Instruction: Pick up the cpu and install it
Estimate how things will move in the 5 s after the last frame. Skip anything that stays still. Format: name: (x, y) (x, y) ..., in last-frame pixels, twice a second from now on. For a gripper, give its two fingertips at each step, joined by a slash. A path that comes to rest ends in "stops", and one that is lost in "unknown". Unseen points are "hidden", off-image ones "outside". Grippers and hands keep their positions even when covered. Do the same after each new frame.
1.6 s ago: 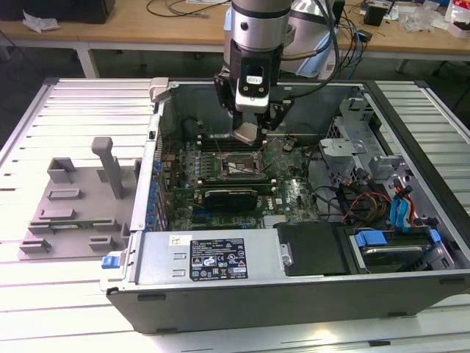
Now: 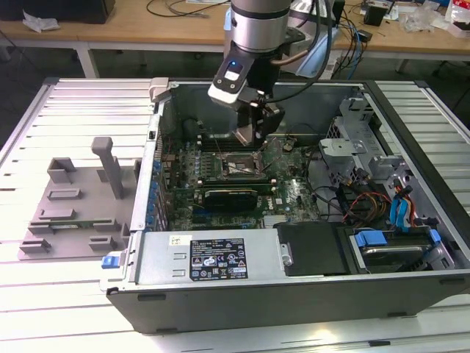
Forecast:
square silver CPU: (247, 135) (247, 135) (247, 135) (247, 135) (247, 137) (247, 138) (247, 140) (247, 141) (247, 142) (246, 144) (245, 148)
gripper: (256, 144)/(244, 130) (255, 145)/(245, 130) (254, 146)/(247, 130) (254, 146)/(247, 130) (253, 148)/(247, 132) (252, 150)/(247, 134) (252, 151)/(247, 135) (252, 152)/(247, 136) (252, 153)/(247, 137) (252, 155)/(247, 138) (250, 161)/(245, 145)

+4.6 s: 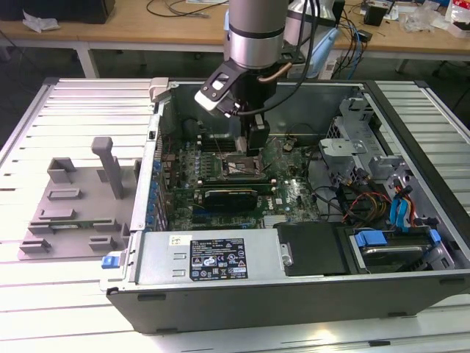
square silver CPU: (246, 144) (245, 149) (245, 152) (244, 153) (244, 153) (242, 154) (241, 156) (241, 158) stops
gripper: (251, 156)/(246, 139) (250, 162)/(245, 145) (249, 164)/(245, 148) (249, 165)/(245, 149) (248, 164)/(244, 148) (245, 164)/(242, 149) (244, 167)/(241, 152) (244, 168)/(241, 153) (243, 170)/(240, 154) stops

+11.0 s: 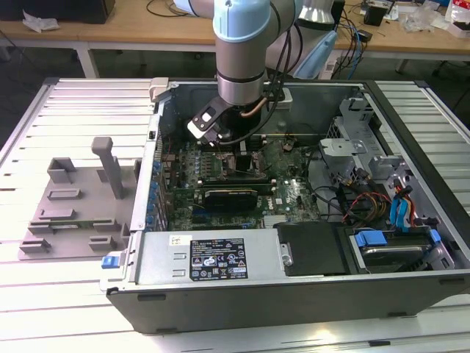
gripper: (241, 174)/(239, 159) (242, 174)/(240, 159) (242, 171)/(240, 155) (241, 164)/(241, 163) (241, 164)/(241, 163) (241, 165)/(241, 165) (241, 165)/(241, 164) (242, 157)/(242, 157) (239, 157)/(239, 157) (240, 152)/(240, 152) (242, 152)/(242, 152)

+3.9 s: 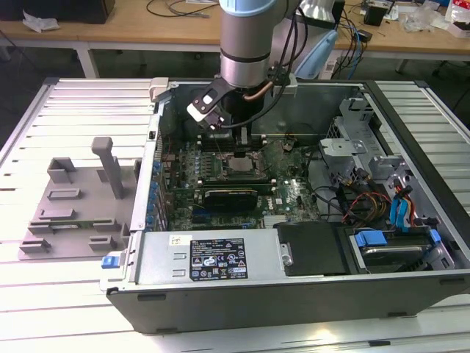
gripper: (239, 157)/(239, 157) (240, 153)/(240, 153) (242, 152)/(242, 152) (242, 152)/(242, 152) (242, 152)/(242, 151) (242, 152)/(242, 151) (243, 143)/(243, 143) (245, 137)/(245, 137) (253, 137)/(253, 137) (257, 137)/(257, 137) (257, 137)/(257, 137)

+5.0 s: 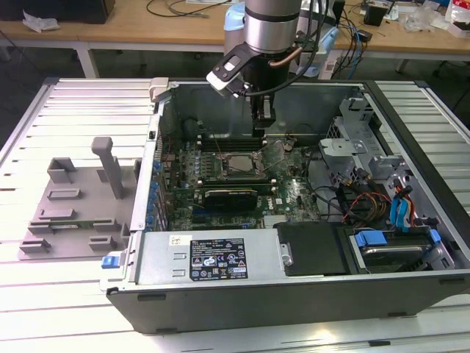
gripper: (257, 137)/(257, 137) (258, 137)/(258, 136) (265, 137)/(265, 136) (268, 136)/(268, 136) (272, 136)/(272, 136) (279, 136)/(279, 136) (286, 136)/(286, 136) (290, 137)/(290, 137) (289, 143)/(289, 142) (292, 144)/(292, 143) (295, 147)/(295, 147)

